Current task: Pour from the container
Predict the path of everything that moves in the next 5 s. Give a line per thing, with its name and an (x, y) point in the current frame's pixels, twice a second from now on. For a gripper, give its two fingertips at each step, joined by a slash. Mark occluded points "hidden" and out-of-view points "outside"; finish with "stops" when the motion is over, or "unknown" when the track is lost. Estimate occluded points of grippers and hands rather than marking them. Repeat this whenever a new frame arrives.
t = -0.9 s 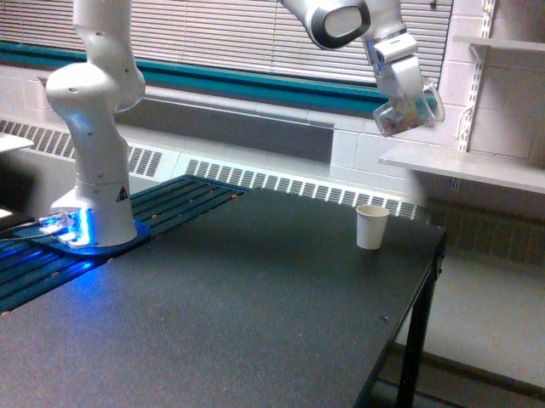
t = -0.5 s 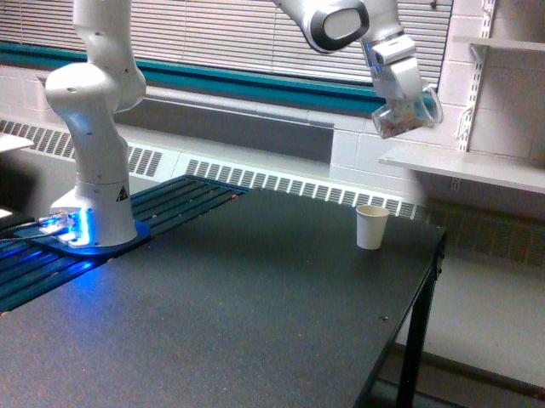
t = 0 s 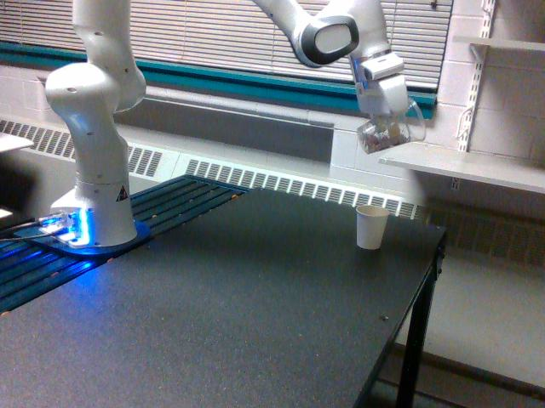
clear plastic container: (392, 128) (375, 149) (362, 167) (357, 176) (356, 182) (355, 187) (354, 189) (353, 190) (355, 188) stops
small colorful beads: (386, 136) (367, 157) (353, 174) (348, 183) (347, 188) (346, 193) (352, 199) (364, 206) (370, 210) (373, 212) hidden
gripper: (390, 131)/(388, 130) (372, 149)/(370, 149) (360, 167)/(358, 166) (351, 181)/(349, 181) (352, 185)/(350, 185) (353, 188)/(350, 187) (352, 189)/(350, 189) (351, 191)/(349, 191) (352, 190)/(350, 190) stops

